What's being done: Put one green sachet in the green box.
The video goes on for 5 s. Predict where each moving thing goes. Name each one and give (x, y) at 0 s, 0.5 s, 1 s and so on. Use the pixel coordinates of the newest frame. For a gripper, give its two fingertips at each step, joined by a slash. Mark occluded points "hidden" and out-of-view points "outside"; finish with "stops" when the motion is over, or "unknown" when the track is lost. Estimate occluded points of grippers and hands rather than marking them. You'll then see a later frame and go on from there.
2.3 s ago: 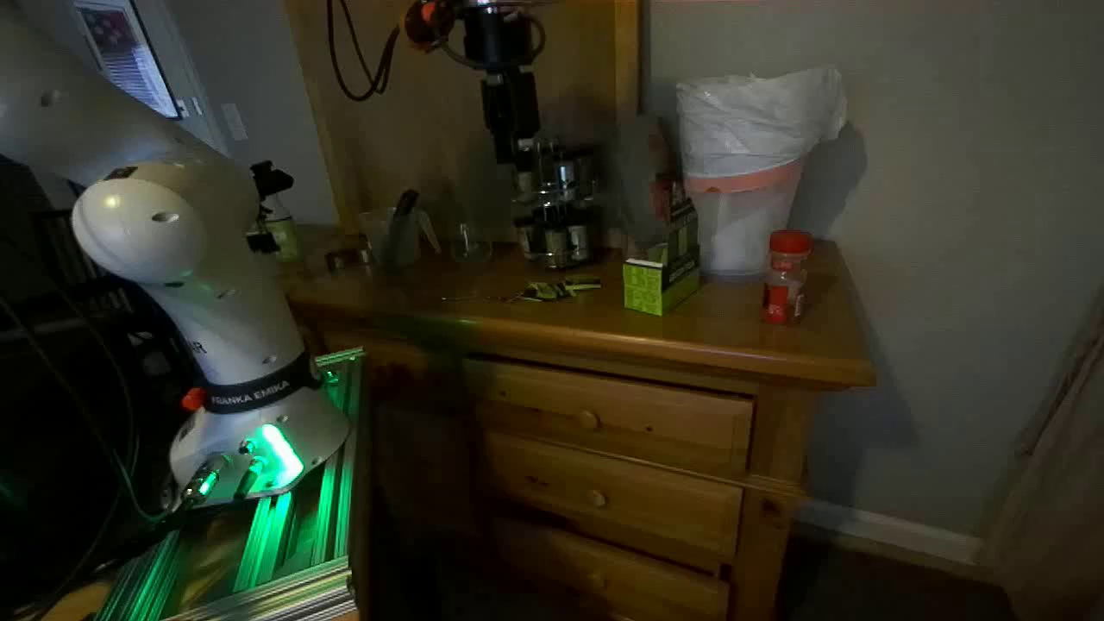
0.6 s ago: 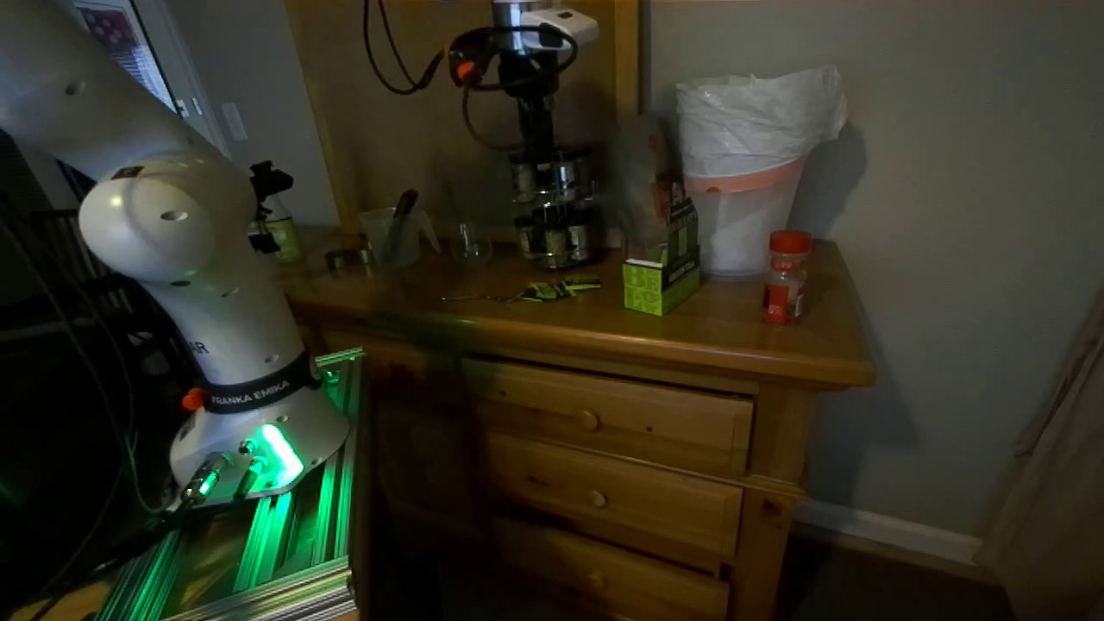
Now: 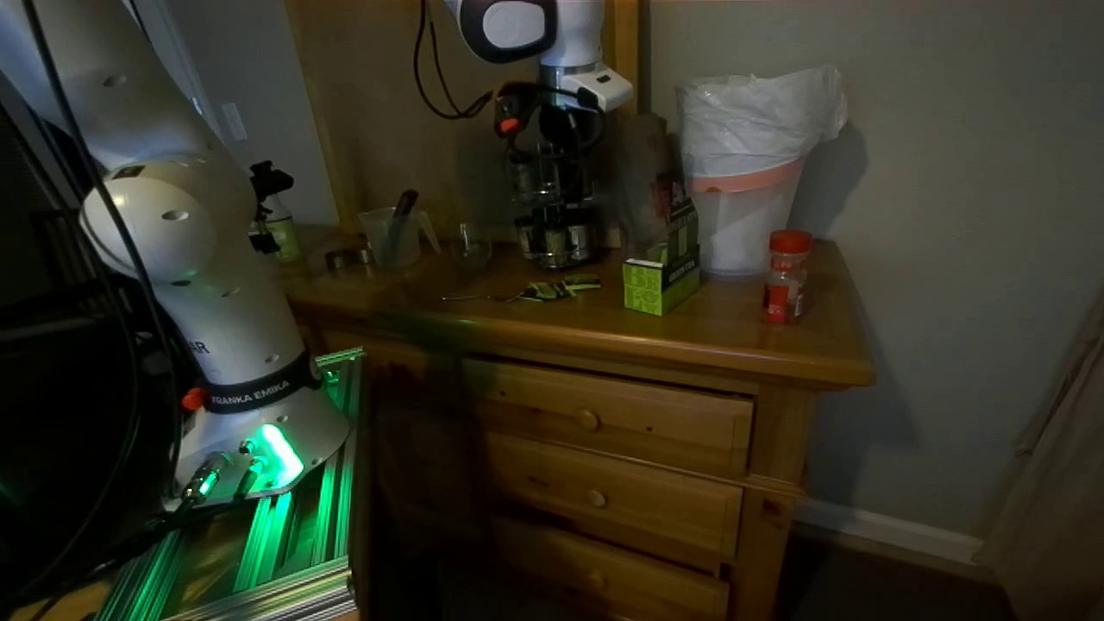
gripper: (572, 219)/(567, 193) (587, 227)/(581, 200) (604, 261)/(591, 232) (598, 271)/(584, 240) (595, 286)/(587, 261) (590, 288)/(587, 276) (588, 286)/(588, 285) (589, 278)/(589, 277) (583, 275)/(581, 271) (595, 289)/(586, 272) (594, 292)/(586, 275)

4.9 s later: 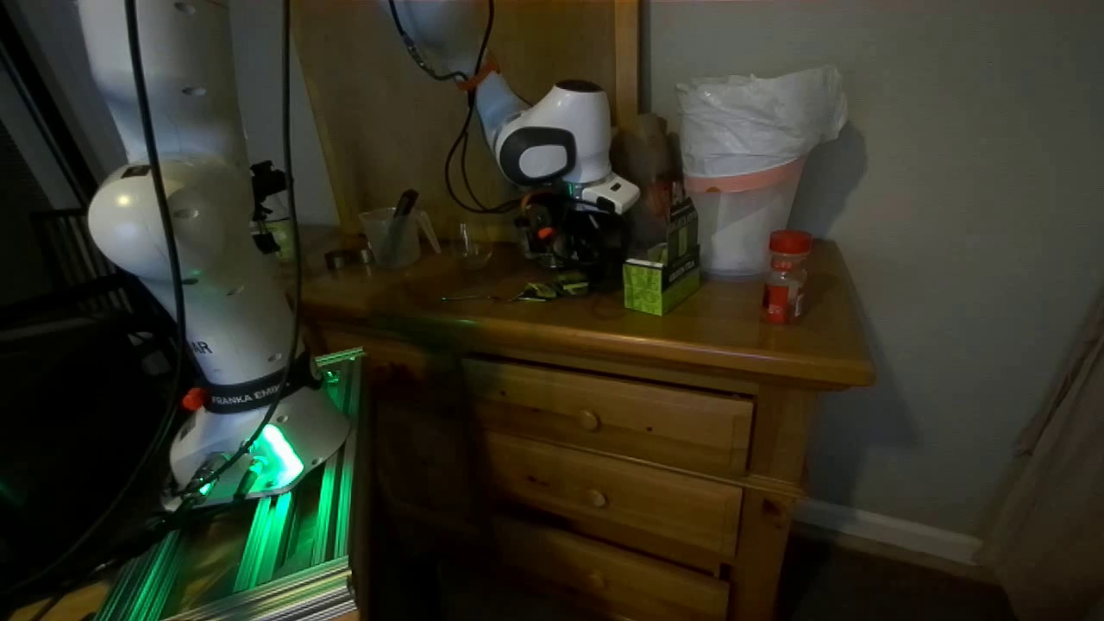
green and black sachet: (571, 283) (571, 283) (569, 283) (568, 284) (568, 285) (568, 285) (568, 285) (569, 286) (575, 277) (583, 252) (592, 228)
gripper: (594, 293)/(586, 273) (591, 288)/(588, 282) (590, 283)/(590, 283) (582, 288)/(576, 278) (577, 288)/(567, 268) (574, 292)/(571, 268) (586, 296)/(585, 277) (592, 290)/(592, 285) (596, 279)/(595, 278) (585, 244)/(584, 243) (575, 235)/(575, 234)

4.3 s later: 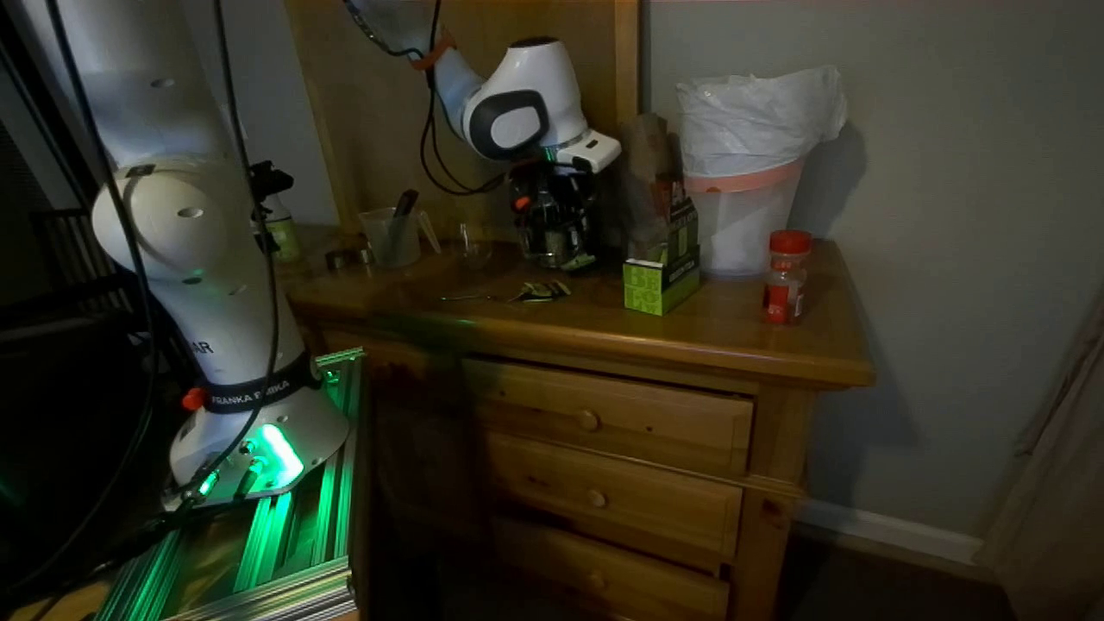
green and black sachet: (580, 260) (589, 236) (598, 212) (619, 206) (646, 214) (656, 220) (654, 218) (654, 229) (648, 250) (646, 265) (647, 264)
gripper: (593, 254)/(593, 253) (575, 232)/(575, 231) (595, 207)/(594, 206) (634, 168)/(633, 167) (658, 186)/(657, 185) (672, 197)/(665, 196) (679, 196)/(662, 194) (678, 201)/(662, 202) (668, 227)/(655, 227) (654, 254)/(646, 247) (618, 222)/(611, 211)

